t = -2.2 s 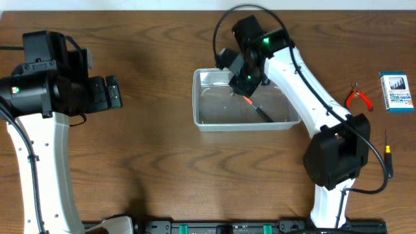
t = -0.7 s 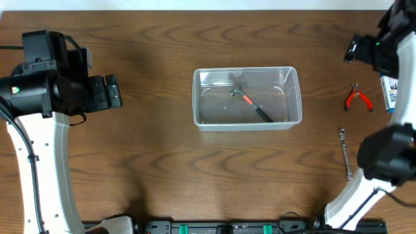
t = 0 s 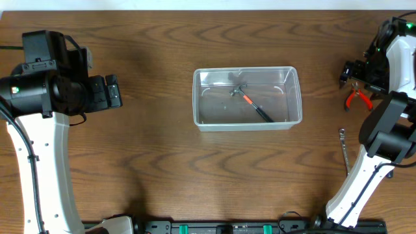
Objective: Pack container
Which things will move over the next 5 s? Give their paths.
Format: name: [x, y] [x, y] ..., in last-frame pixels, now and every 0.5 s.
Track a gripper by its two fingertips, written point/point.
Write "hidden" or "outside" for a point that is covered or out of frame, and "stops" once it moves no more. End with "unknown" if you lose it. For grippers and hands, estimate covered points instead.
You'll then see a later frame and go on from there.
robot's right gripper: [341, 87]/[371, 98] [338, 86]/[367, 97] [336, 86]/[365, 96] [332, 92]/[361, 103] [333, 91]/[361, 101] [333, 90]/[361, 101] [331, 94]/[359, 104] [330, 93]/[358, 104] [335, 93]/[354, 101] [338, 94]/[351, 100] [339, 94]/[351, 101]

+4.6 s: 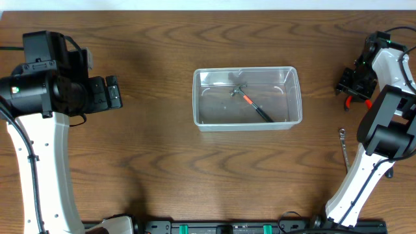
red-handled pliers: [358, 98] [358, 98] [358, 98] [359, 98] [360, 99] [364, 86] [341, 69] [280, 69] [254, 87] [245, 103] [237, 111]
robot's right gripper: [338, 94]/[351, 100] [339, 94]/[351, 101] [345, 96]/[354, 101] [347, 98]/[353, 100] [349, 101]/[352, 102] [359, 88]/[361, 89] [331, 66]/[334, 66] [269, 70]/[271, 69] [249, 92]/[250, 90] [245, 102]/[248, 100] [239, 105]/[243, 102]

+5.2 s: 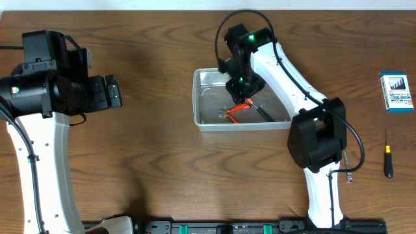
robot's right gripper: [236, 103]/[247, 95] [280, 69]/[313, 63] [331, 96]/[371, 96] [342, 101]/[380, 101] [328, 134]/[361, 132] [326, 147]/[358, 147] [329, 147]/[361, 148] [328, 149]/[359, 150] [328, 151]/[359, 151] [327, 153]/[357, 153] [326, 154]/[356, 154]

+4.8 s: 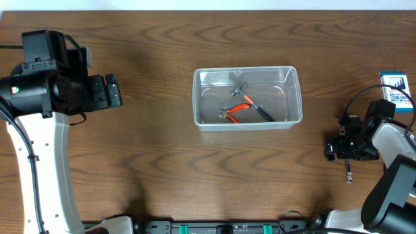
silver wrench: [346, 155] [346, 155] [346, 155] [346, 155] [346, 155] [346, 155] [345, 156] [344, 156] [344, 143] [348, 111] hidden
robot's right gripper: [326, 154]/[356, 154] [325, 156]/[355, 156] [326, 156]/[356, 156] [326, 155]/[356, 155] [333, 155]/[350, 155] [336, 154]/[348, 154] [339, 154]/[345, 154] [340, 154]/[344, 154] [344, 149]/[347, 149] [345, 110]/[348, 109] [287, 63]/[290, 61]

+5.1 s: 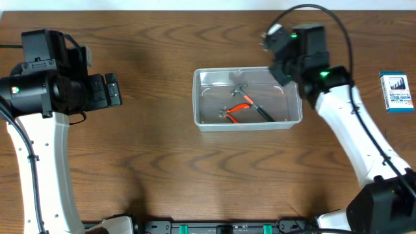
robot's right gripper: [275, 57]/[278, 55] [253, 67]/[256, 64] [256, 95]/[259, 92] [258, 78]/[287, 61] [313, 117]/[349, 114] [349, 121]/[388, 126] [357, 132]/[397, 130] [372, 141]/[409, 143] [364, 148]/[399, 149] [371, 156]/[406, 161] [367, 161]/[399, 166]

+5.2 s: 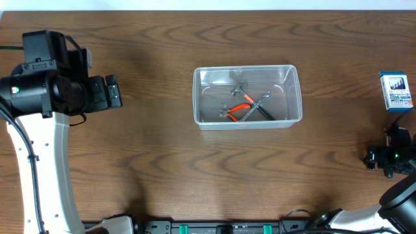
robot's right gripper: [367, 162]/[399, 167] [366, 163]/[397, 166] [367, 161]/[398, 164] [370, 159]/[402, 163] [373, 158]/[406, 164] [373, 158]/[406, 164] [375, 158]/[403, 163] [379, 159]/[397, 162] [383, 159]/[391, 161] [385, 159]/[390, 160] [393, 140]/[397, 140]

